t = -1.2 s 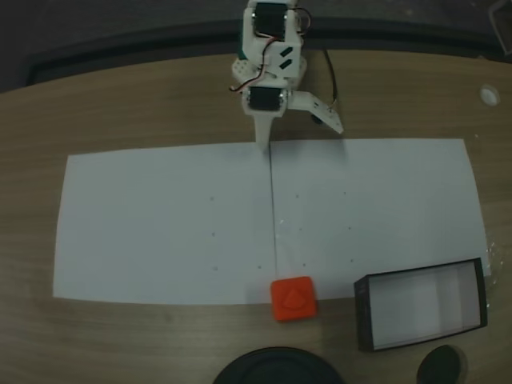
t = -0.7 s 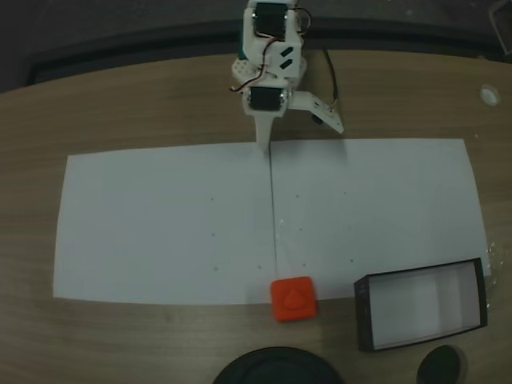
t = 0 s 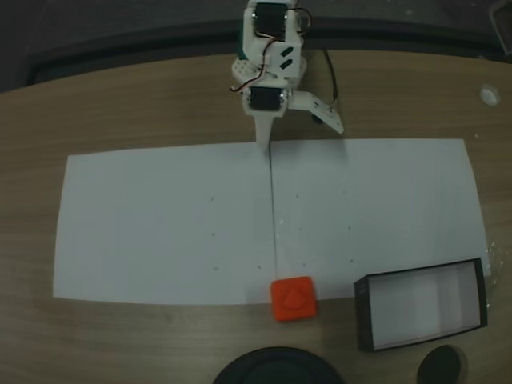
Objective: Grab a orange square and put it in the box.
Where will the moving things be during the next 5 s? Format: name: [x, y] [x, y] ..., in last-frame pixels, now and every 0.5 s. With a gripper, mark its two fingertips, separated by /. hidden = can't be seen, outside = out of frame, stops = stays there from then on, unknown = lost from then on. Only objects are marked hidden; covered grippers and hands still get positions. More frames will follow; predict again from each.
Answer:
orange cube: [293, 299] [293, 299] [293, 299] [293, 299] [292, 296] [302, 292] [352, 286] [402, 280] [440, 278] [430, 292] [422, 304]
gripper: [263, 152]/[263, 152] [262, 159]/[261, 156] [285, 163]/[289, 168] [302, 244]/[309, 287] [305, 287]/[311, 329] [302, 292]/[306, 310] [409, 271]/[426, 281] [476, 248]/[491, 255] [453, 264]/[467, 274] [432, 276]/[450, 293] [298, 11]/[298, 11]

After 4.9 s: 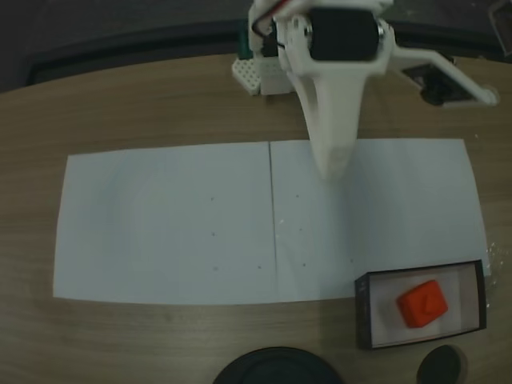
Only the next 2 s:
gripper: [325, 112]/[325, 112] outside outside [272, 60]/[272, 60] [269, 169]/[269, 169]

